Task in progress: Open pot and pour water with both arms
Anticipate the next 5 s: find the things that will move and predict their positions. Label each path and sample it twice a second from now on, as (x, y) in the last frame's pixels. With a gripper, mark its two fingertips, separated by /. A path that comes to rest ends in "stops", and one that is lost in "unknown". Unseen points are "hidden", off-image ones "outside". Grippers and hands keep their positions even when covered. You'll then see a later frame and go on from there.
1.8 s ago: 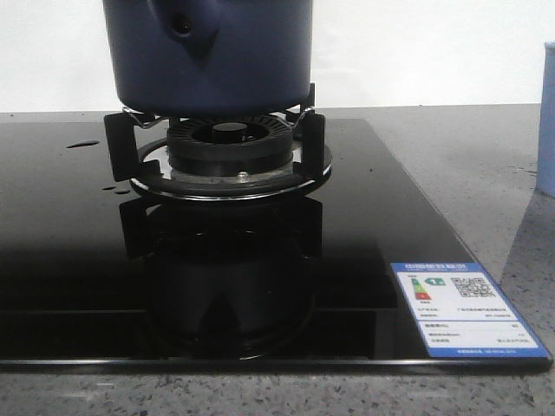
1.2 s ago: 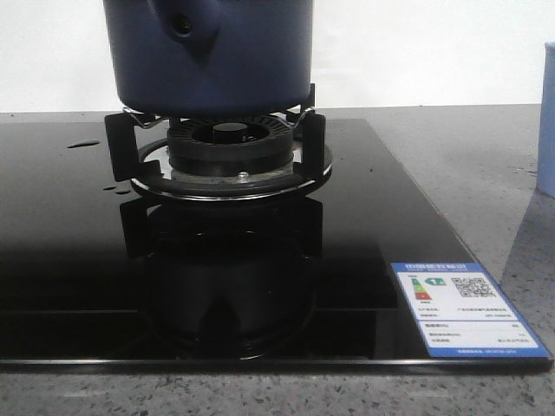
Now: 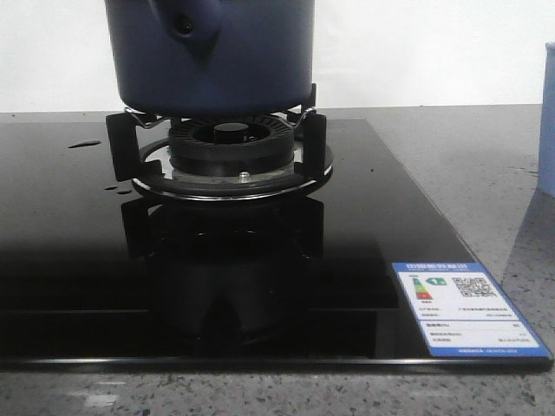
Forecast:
light blue cup: (548, 123) (548, 123) (548, 123) (548, 123) (547, 122) (545, 120) (539, 103) hidden hidden hidden hidden
right gripper: outside outside outside outside outside (518, 121)/(548, 107) (509, 106)/(540, 93) outside outside outside outside

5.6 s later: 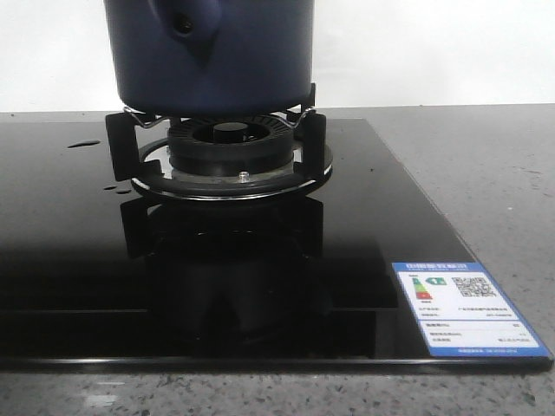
light blue cup: hidden hidden hidden hidden hidden (546, 34) (548, 87) (548, 103) (550, 121) stops

